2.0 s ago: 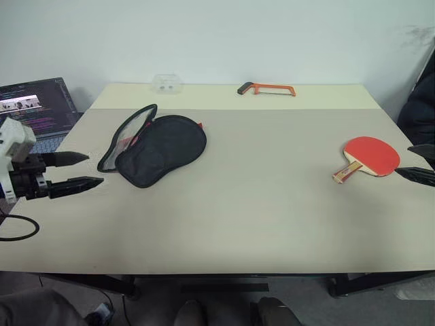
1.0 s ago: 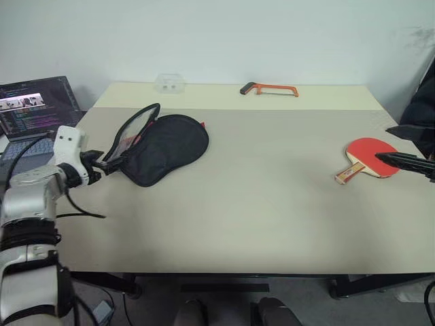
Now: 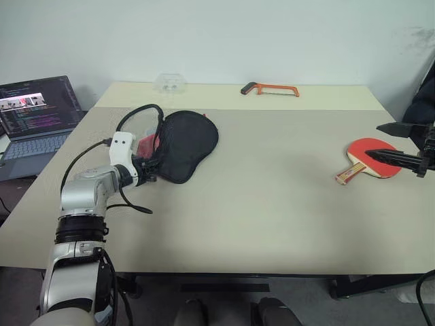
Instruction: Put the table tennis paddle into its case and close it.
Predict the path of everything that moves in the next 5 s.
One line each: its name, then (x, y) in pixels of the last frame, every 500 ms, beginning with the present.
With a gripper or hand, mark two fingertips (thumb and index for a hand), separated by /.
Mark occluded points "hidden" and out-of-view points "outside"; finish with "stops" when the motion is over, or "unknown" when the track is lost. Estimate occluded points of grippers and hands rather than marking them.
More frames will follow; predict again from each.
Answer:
red table tennis paddle: (370, 159) (372, 160) (379, 164) (379, 164) (378, 163) (376, 162) (376, 162) (376, 162) (376, 162) (376, 153) (376, 142)
red and black paddle case: (170, 144) (194, 147) (231, 145) (250, 147) (258, 147) (256, 145) (256, 145) (256, 145) (256, 145) (253, 144) (251, 144)
blue and white plush keychain: (151, 136) (175, 138) (192, 138) (207, 136) (215, 134) (214, 134) (214, 134) (213, 133) (213, 133) (211, 132) (208, 131)
left gripper: (153, 160)/(158, 162) (183, 167)/(188, 170) (230, 158)/(236, 161) (259, 160)/(264, 163) (268, 159)/(273, 164) (259, 156)/(266, 165) (238, 151)/(249, 167) (213, 152)/(224, 170) (188, 152)/(200, 174) (187, 150)/(200, 170) (186, 148)/(200, 168)
right gripper: (376, 128)/(364, 152) (372, 127)/(360, 151) (368, 127)/(355, 151) (366, 128)/(354, 152) (362, 130)/(351, 154) (359, 133)/(348, 157) (359, 140)/(347, 158) (363, 152)/(350, 161) (367, 165)/(353, 164) (365, 161)/(355, 160) (366, 154)/(358, 151)

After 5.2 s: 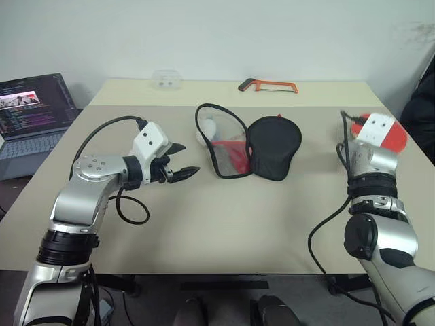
red table tennis paddle: (376, 137) (331, 126) (276, 131) (279, 135) (282, 139) (283, 142) (284, 142) (281, 142) (288, 142) (283, 142) (287, 143)
red and black paddle case: (249, 143) (251, 143) (255, 143) (255, 143) (255, 143) (256, 143) (258, 143) (254, 143) (262, 143) (257, 143) (262, 144)
blue and white plush keychain: (207, 131) (208, 131) (212, 131) (212, 131) (212, 131) (213, 131) (214, 131) (212, 131) (218, 131) (214, 131) (218, 131)
left gripper: (186, 147)/(200, 168) (184, 150)/(198, 170) (184, 153)/(198, 173) (183, 153)/(198, 173) (183, 153)/(198, 173) (188, 151)/(202, 170) (196, 151)/(205, 164) (205, 156)/(207, 158) (258, 145)/(260, 146) (266, 141)/(268, 143) (222, 151)/(224, 154)
right gripper: (366, 151)/(359, 148) (326, 140)/(319, 139) (277, 146)/(270, 145) (279, 151)/(272, 150) (284, 155)/(274, 155) (314, 143)/(290, 143) (351, 126)/(323, 131) (323, 146)/(312, 167) (321, 144)/(308, 166) (331, 139)/(316, 159) (330, 138)/(314, 158)

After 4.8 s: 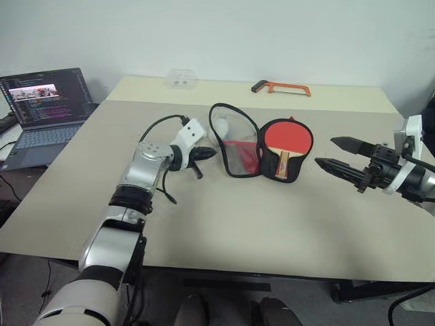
red table tennis paddle: (287, 143) (287, 143) (287, 143) (286, 143) (285, 142) (280, 141) (274, 140) (271, 140) (269, 140) (266, 140) (266, 141)
red and black paddle case: (262, 144) (262, 144) (285, 141) (284, 145) (283, 147) (279, 147) (272, 147) (268, 146) (266, 146) (262, 145) (262, 146)
blue and white plush keychain: (218, 131) (218, 131) (218, 132) (217, 133) (217, 134) (213, 134) (208, 134) stops
left gripper: (215, 150)/(217, 152) (232, 153)/(234, 156) (278, 133)/(280, 135) (242, 132)/(251, 146) (211, 136)/(224, 158) (196, 152)/(210, 177) (195, 150)/(209, 175) (193, 151)/(208, 175) (193, 151)/(209, 176) (193, 149)/(209, 174) (192, 147)/(208, 173)
right gripper: (330, 139)/(315, 159) (328, 137)/(313, 158) (339, 129)/(322, 149) (335, 145)/(321, 148) (328, 164)/(317, 151) (309, 177)/(300, 164) (288, 171)/(275, 158) (276, 171)/(264, 158) (271, 168)/(259, 153) (265, 168)/(258, 160) (264, 165)/(259, 160)

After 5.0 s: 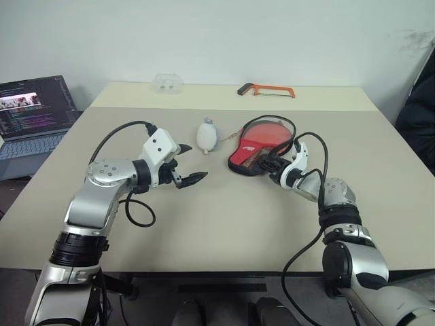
red table tennis paddle: (266, 141) (261, 153) (248, 190) (246, 198) (246, 203) (247, 204) (250, 203) (254, 204) (251, 202) stops
red and black paddle case: (262, 146) (258, 160) (247, 200) (244, 210) (245, 214) (245, 217) (249, 215) stops
blue and white plush keychain: (207, 136) (205, 137) (208, 139) (213, 145) (215, 150) (217, 151) (221, 150) (227, 148) (225, 148) (222, 145) (225, 144)
left gripper: (192, 147)/(208, 173) (186, 148)/(200, 173) (181, 150)/(196, 176) (179, 151)/(194, 176) (179, 151)/(194, 176) (179, 149)/(194, 175) (177, 141)/(194, 165) (207, 128)/(222, 148) (228, 138)/(234, 160) (229, 141)/(232, 153) (230, 141)/(233, 149)
right gripper: (264, 165)/(259, 160) (259, 183)/(256, 179) (256, 230)/(254, 228) (256, 242)/(254, 239) (257, 248)/(256, 244) (256, 255)/(258, 248) (297, 225)/(298, 201) (238, 186)/(258, 174) (239, 188)/(259, 176) (236, 194)/(256, 181) (236, 198)/(256, 185)

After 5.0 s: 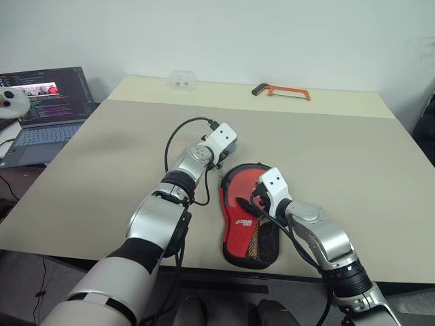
blue and white plush keychain: (225, 144) (247, 149) (270, 154) (279, 156) (279, 156) (279, 156) (279, 156) (279, 156) (281, 157) (279, 158) (284, 156)
white handheld controller: (11, 103) (37, 118) (63, 133) (69, 145) hidden hidden hidden hidden hidden hidden hidden
left gripper: (230, 141)/(233, 149) (251, 144)/(252, 153) (272, 147)/(271, 157) (281, 147)/(279, 158) (281, 139)/(277, 156) (276, 124)/(271, 149) (224, 113)/(232, 141) (245, 165)/(256, 188) (248, 181)/(265, 199) (250, 183)/(267, 201) (253, 180)/(271, 198)
right gripper: (236, 198)/(256, 185) (234, 201)/(255, 187) (232, 203)/(253, 190) (231, 204)/(251, 191) (228, 204)/(247, 191) (226, 204)/(245, 191) (237, 207)/(251, 185) (268, 149)/(287, 129) (278, 133)/(297, 117) (267, 154)/(283, 147) (275, 153)/(287, 147)
human hand: outside outside (54, 162)/(103, 141) (49, 170)/(101, 148) outside outside outside outside outside outside outside

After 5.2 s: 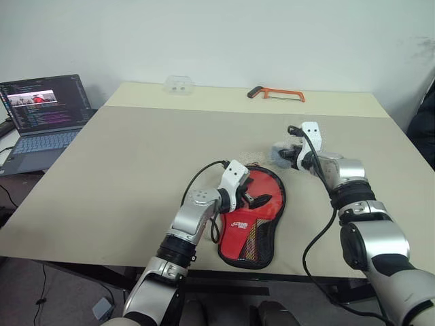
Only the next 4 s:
blue and white plush keychain: (285, 155) (314, 160) (321, 194) (313, 245) (304, 295) (314, 273) (326, 247) (327, 245) (328, 243)
left gripper: (254, 179)/(272, 196) (255, 180)/(273, 197) (257, 179)/(275, 196) (258, 177)/(276, 193) (260, 175)/(278, 191) (251, 174)/(266, 195) (235, 175)/(245, 202) (182, 178)/(191, 205) (150, 180)/(158, 206)
right gripper: (278, 153)/(289, 147) (307, 158)/(317, 152) (318, 193)/(324, 184) (317, 245)/(316, 232) (315, 297)/(307, 279) (314, 284)/(309, 256) (316, 255)/(309, 223) (367, 237)/(366, 212) (398, 225)/(400, 205)

